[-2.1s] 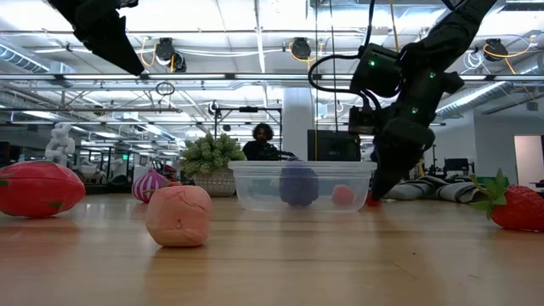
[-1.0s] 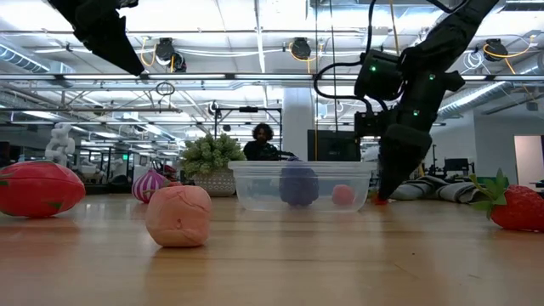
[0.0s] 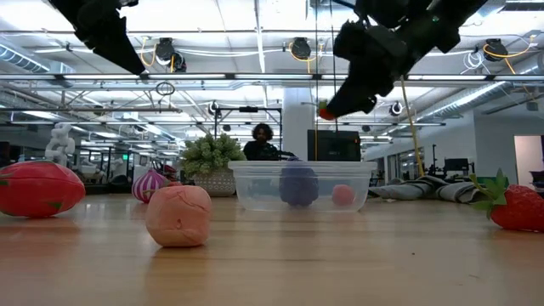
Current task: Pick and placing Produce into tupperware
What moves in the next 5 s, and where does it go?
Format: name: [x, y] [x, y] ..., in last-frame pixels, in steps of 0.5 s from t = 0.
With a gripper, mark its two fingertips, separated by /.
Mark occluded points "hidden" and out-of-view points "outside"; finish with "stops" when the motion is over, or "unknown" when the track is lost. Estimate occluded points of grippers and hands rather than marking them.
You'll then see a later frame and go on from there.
small red strawberry with green leaves: [326, 112] [314, 138] [319, 160] [327, 167] [327, 174] [322, 180] [322, 183] [322, 191] [322, 196] stops
clear plastic container: [303, 185] [303, 185] [303, 185] [303, 185] [309, 185] [318, 185] stops
dark purple grape bunch: [298, 184] [298, 184] [298, 184] [298, 184] [292, 185] [281, 185] stops
small round pink fruit: [343, 196] [343, 196] [343, 196] [343, 196] [349, 196] [358, 196] stops
robot's left gripper: [141, 74]/[144, 72] [142, 75]/[145, 73] [141, 75]/[145, 73] [143, 74]/[147, 72] [146, 72]/[149, 70] [146, 72]/[149, 70] [146, 72]/[149, 70] [146, 72]/[149, 70] [144, 79]/[146, 73] [153, 112]/[154, 116] [158, 121]/[164, 127]
robot's right gripper: [325, 112]/[324, 117] [305, 143]/[304, 147] [322, 159]/[321, 163] [330, 165]/[330, 169] [332, 184]/[331, 187] [325, 178]/[324, 182] [325, 177]/[323, 182] [299, 144]/[296, 151] [331, 111]/[329, 114] [373, 118]/[372, 122] [384, 122]/[381, 125]

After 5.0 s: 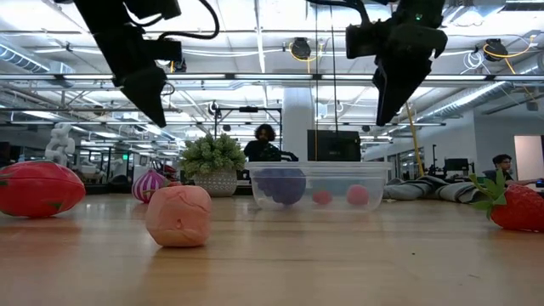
robot's left gripper: [158, 121]/[164, 127] [156, 127]/[167, 134] [170, 119]/[183, 125] [161, 131]/[169, 125] [144, 146]/[150, 147] [143, 154]/[149, 153] [138, 161]/[145, 159] [135, 170]/[142, 169] [141, 184]/[149, 188] [146, 193]/[153, 197] [150, 192]/[158, 198]
robot's right gripper: [384, 122]/[381, 125] [390, 124]/[386, 127] [392, 125]/[388, 127] [395, 126]/[391, 128] [373, 119]/[371, 122] [368, 117]/[366, 120] [368, 129]/[366, 132] [368, 135]/[366, 138] [366, 134]/[364, 137] stops

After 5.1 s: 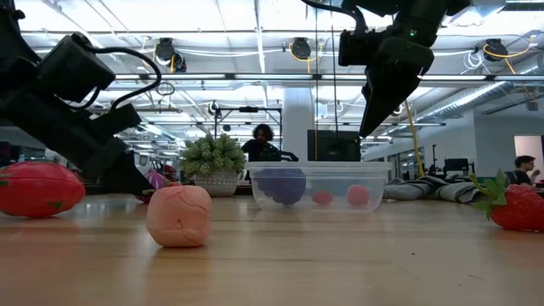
purple striped onion: [151, 186] [151, 186] [151, 186] [151, 186] [153, 184] [158, 178] [184, 148] [233, 102] [283, 114] [302, 133] [310, 137]
robot's left gripper: [151, 192]/[159, 197] [150, 193]/[161, 197] [150, 193]/[161, 197] [152, 194]/[160, 197] [156, 190]/[164, 192] [159, 187]/[167, 188] [181, 167]/[186, 160] [241, 98]/[244, 84] [286, 128]/[294, 125] [305, 141]/[315, 141] [313, 143]/[323, 147]
robot's right gripper: [364, 134]/[363, 136] [364, 133]/[362, 136] [364, 133]/[362, 136] [364, 133]/[362, 136] [364, 133]/[362, 136] [364, 133]/[362, 136] [362, 132]/[361, 135] [362, 133]/[360, 135] [353, 99]/[351, 104] [345, 45]/[344, 55] [344, 52]/[343, 60]

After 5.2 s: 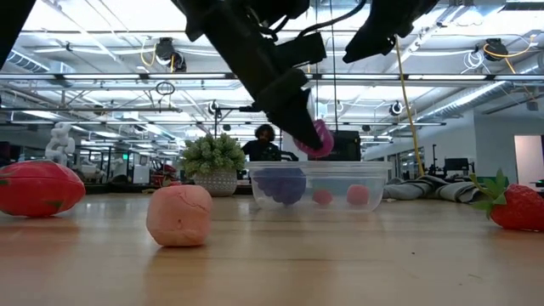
purple striped onion: [313, 139] [303, 145] [291, 156] [292, 157] [293, 158] [297, 158] [299, 163] [298, 166] [300, 182] [301, 186] [301, 186]
clear plastic container: [318, 185] [318, 185] [318, 185] [316, 185] [315, 185] [314, 185] [308, 185] stops
dark purple grape bunch: [280, 185] [280, 185] [280, 185] [279, 185] [278, 185] [278, 185] [271, 185] [267, 185] stops
small round pink fruit: [358, 196] [358, 196] [358, 196] [357, 196] [356, 196] [355, 196] [350, 196] stops
robot's left gripper: [311, 141]/[319, 148] [302, 147]/[308, 155] [289, 160]/[296, 168] [288, 161]/[297, 168] [291, 162]/[299, 167] [296, 161]/[305, 164] [295, 169]/[303, 173] [294, 169]/[302, 174] [294, 168]/[305, 173] [273, 125]/[278, 124] [172, 143]/[172, 149]
robot's right gripper: [345, 53]/[344, 61] [330, 40]/[329, 47] [327, 44]/[328, 50] stops

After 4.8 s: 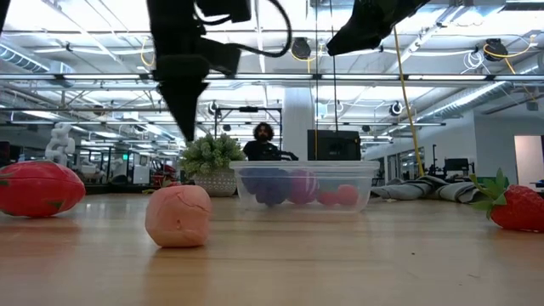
small red fruit: [173, 193] [173, 193] [173, 193] [173, 193] [173, 193] [173, 193] [173, 193] [175, 186] [216, 130] [261, 119] [280, 148]
robot's left gripper: [189, 136]/[192, 141] [171, 153]/[166, 158] [183, 180]/[173, 188] [182, 196]/[173, 203] [185, 195]/[175, 202] [183, 196]/[177, 201] [182, 197]/[178, 200] [183, 186]/[179, 187] [232, 104]/[228, 104] [270, 110]/[270, 109] [289, 149]/[291, 148]
robot's right gripper: [327, 48]/[329, 54] [329, 43]/[331, 49] [329, 42]/[331, 49] [329, 42]/[331, 49] [329, 42]/[331, 49] [329, 42]/[331, 49] [329, 42]/[331, 49] [328, 42]/[330, 48] [329, 41]/[330, 48] [347, 4]/[348, 13] outside/[353, 8]

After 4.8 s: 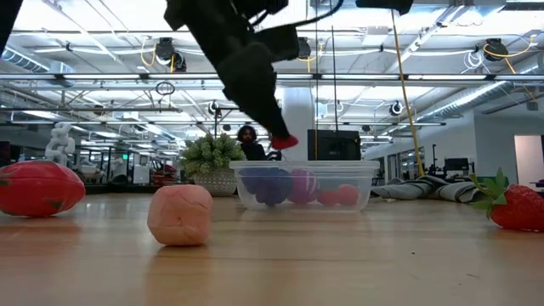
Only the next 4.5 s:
small red fruit: [284, 141] [275, 158] [268, 172] hidden hidden hidden hidden hidden hidden hidden
robot's left gripper: [286, 137]/[287, 136] [279, 159]/[281, 159] [268, 164]/[271, 165] [269, 175]/[272, 176] [272, 173]/[275, 175] [272, 169]/[278, 172] [240, 107]/[242, 104] [127, 100]/[129, 97] [67, 121]/[90, 124] [31, 149]/[55, 163]
robot's right gripper: outside/[355, 4] [349, 7]/[350, 15] [348, 10]/[348, 18] [348, 10]/[348, 18] [348, 10]/[348, 18] [348, 10]/[348, 18] [349, 12]/[349, 21] [352, 18]/[352, 26] stops

